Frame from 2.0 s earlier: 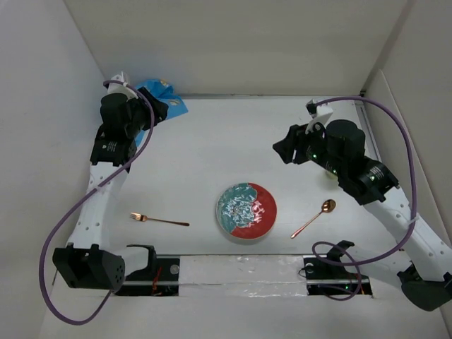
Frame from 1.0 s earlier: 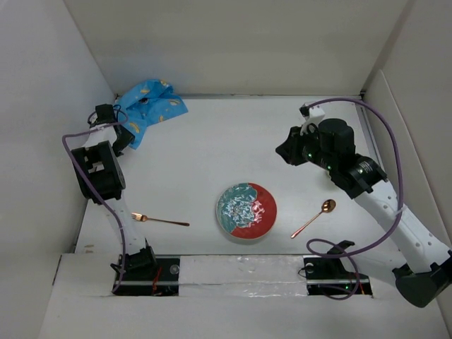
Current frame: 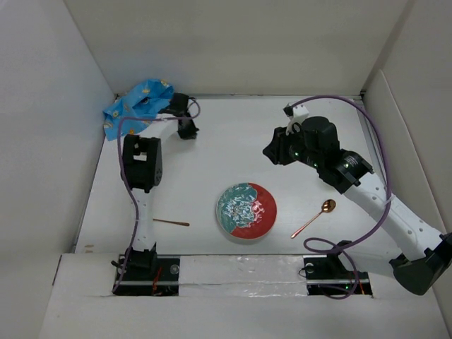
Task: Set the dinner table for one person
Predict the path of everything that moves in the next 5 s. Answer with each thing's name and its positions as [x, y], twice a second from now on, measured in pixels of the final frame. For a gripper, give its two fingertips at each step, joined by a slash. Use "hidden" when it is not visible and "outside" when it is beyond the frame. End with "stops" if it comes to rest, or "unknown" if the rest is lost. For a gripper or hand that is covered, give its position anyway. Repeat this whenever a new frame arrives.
blue patterned placemat: [138, 109] [144, 110] [146, 109] [156, 114] [201, 131] [202, 131] [202, 131] [200, 130] [210, 112] [229, 118] [229, 140]
robot's left gripper: [195, 137]/[196, 137] [196, 129]/[206, 124] [140, 136]/[152, 128] [151, 135]/[153, 134] [230, 135]/[239, 134] [182, 140]/[193, 134] [169, 169]/[180, 158] [177, 159]/[178, 158] [155, 63]/[156, 62] [145, 145]/[159, 139] [164, 171]/[177, 167]
robot's right gripper: [263, 150]/[268, 148] [267, 147]/[274, 145] [266, 149]/[273, 147] [258, 156]/[265, 154] [259, 152]/[274, 148] [258, 149]/[266, 149] [245, 147]/[258, 150] [245, 142]/[245, 142] [247, 67]/[247, 67] [276, 148]/[276, 148] [284, 150]/[285, 149]

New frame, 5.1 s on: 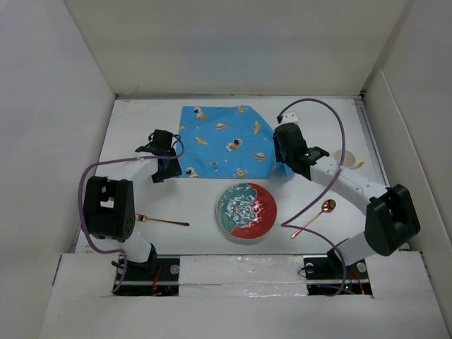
blue patterned placemat: [229, 145] [231, 145] [232, 145] [232, 145] [230, 147] [227, 149] [225, 150] [224, 149] [227, 133] [236, 112] [240, 108]
robot's left gripper: [164, 179]/[176, 176] [166, 179]/[178, 174] [172, 172]/[178, 169] [173, 173]/[178, 170] [171, 172]/[173, 171] [162, 142]/[164, 141] [166, 146]/[168, 145] [166, 140]/[167, 139] [164, 103]/[166, 102] [146, 59]/[148, 58] [157, 66]/[158, 64]
robot's right gripper: [282, 151]/[288, 150] [284, 153]/[296, 153] [288, 166]/[300, 166] [291, 163]/[303, 163] [298, 164]/[313, 166] [293, 178]/[307, 181] [291, 190]/[299, 193] [292, 187]/[292, 187] [296, 139]/[296, 139] [337, 83]/[337, 83] [318, 67]/[318, 67]

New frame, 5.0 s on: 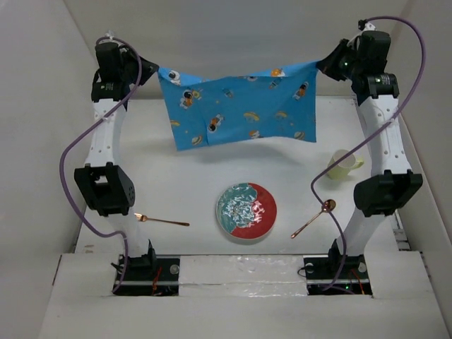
blue patterned placemat: [240, 107] [235, 96] [233, 135] [234, 143] [236, 149] stops
red and teal plate: [246, 210] [246, 210] [246, 210] [246, 210] [246, 210] [246, 210] [244, 211] [236, 198] [233, 144] [234, 139] [236, 145]
robot's left gripper: [155, 66]/[157, 64] [154, 101]/[155, 100] [167, 162]/[168, 161] [164, 173]/[165, 172] [164, 182]/[167, 179] [158, 144]/[160, 143] [176, 136]/[183, 133] [170, 133]/[178, 131] [168, 130]/[176, 127] [169, 133]/[176, 130] [169, 134]/[177, 131]
robot's right gripper: [318, 64]/[318, 64] [310, 102]/[310, 102] [301, 146]/[301, 146] [303, 172]/[303, 172] [305, 170]/[307, 171] [287, 177]/[287, 177] [263, 205]/[268, 206] [262, 200]/[262, 200] [253, 132]/[253, 132] [253, 140]/[253, 140] [255, 147]/[264, 153]

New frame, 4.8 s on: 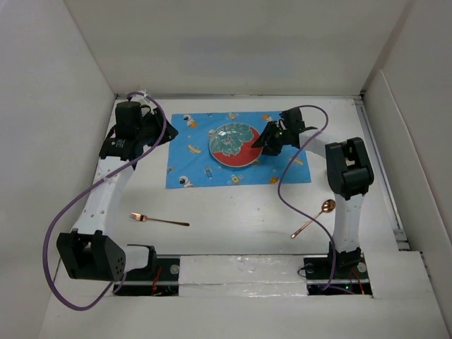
pale green mug: [342, 165] [342, 165] [342, 165] [337, 161] [318, 115] [290, 114] stops
robot's left gripper: [169, 134]/[177, 131] [172, 133]/[176, 132] [179, 143]/[186, 141] [182, 142]/[188, 140] [184, 146]/[192, 144] [197, 149]/[206, 150] [200, 152]/[209, 152] [207, 151]/[209, 151] [203, 155]/[208, 156] [200, 153]/[205, 153] [193, 152]/[198, 152]
robot's right gripper: [253, 146]/[259, 152] [282, 129]/[282, 129] [355, 157]/[366, 165] [350, 169]/[350, 169] [328, 114]/[328, 114] [300, 116]/[301, 116] [293, 112]/[303, 114] [328, 164]/[328, 164] [317, 208]/[323, 214] [311, 214]/[315, 218] [308, 216]/[309, 217]

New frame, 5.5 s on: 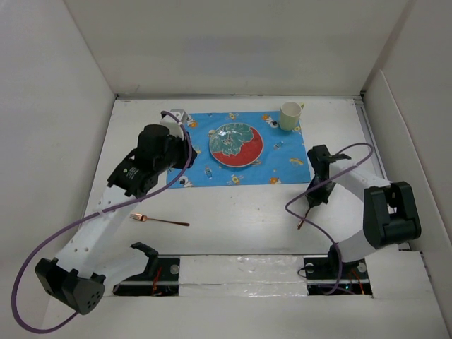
copper spoon: [310, 208] [287, 174] [271, 150] [271, 148] stops
copper fork: [158, 220] [158, 220] [158, 220] [158, 220] [158, 220] [158, 220] [160, 218] [153, 215] [149, 214] [147, 203] [146, 200]
robot's left gripper: [191, 152]/[197, 153] [191, 153]/[196, 153] [183, 157]/[185, 156] [168, 200]/[181, 189] [153, 214]/[162, 201] [155, 223]/[162, 211] [162, 219]/[165, 212] [154, 215]/[156, 211] [151, 216]/[154, 210] [148, 203]/[152, 197] [148, 202]/[151, 196]
robot's right gripper: [313, 206]/[313, 206] [293, 166]/[293, 166] [272, 145]/[272, 145] [273, 147]/[273, 147] [269, 139]/[281, 139] [275, 130]/[286, 130] [277, 121]/[287, 121] [280, 125]/[291, 125] [280, 128]/[290, 128] stops

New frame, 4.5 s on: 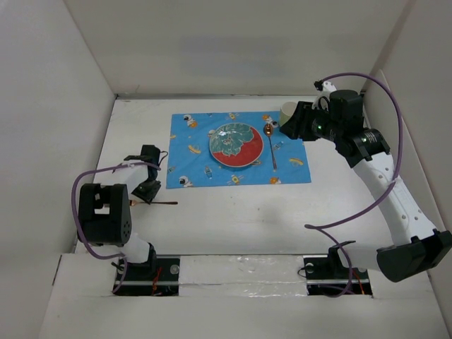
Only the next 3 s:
copper fork: [147, 203] [146, 201] [147, 195] [173, 151] [190, 146] [196, 151] [196, 153]
robot's left gripper: [148, 203]/[152, 198] [148, 202]/[152, 195] [148, 195]/[149, 193] [166, 150]/[168, 149] [188, 145]/[190, 145] [195, 150]/[198, 151] [192, 151]/[199, 151]
robot's right gripper: [280, 128]/[290, 128] [279, 131]/[289, 131] [281, 132]/[292, 132] [286, 140]/[296, 141] [291, 148]/[301, 149] stops

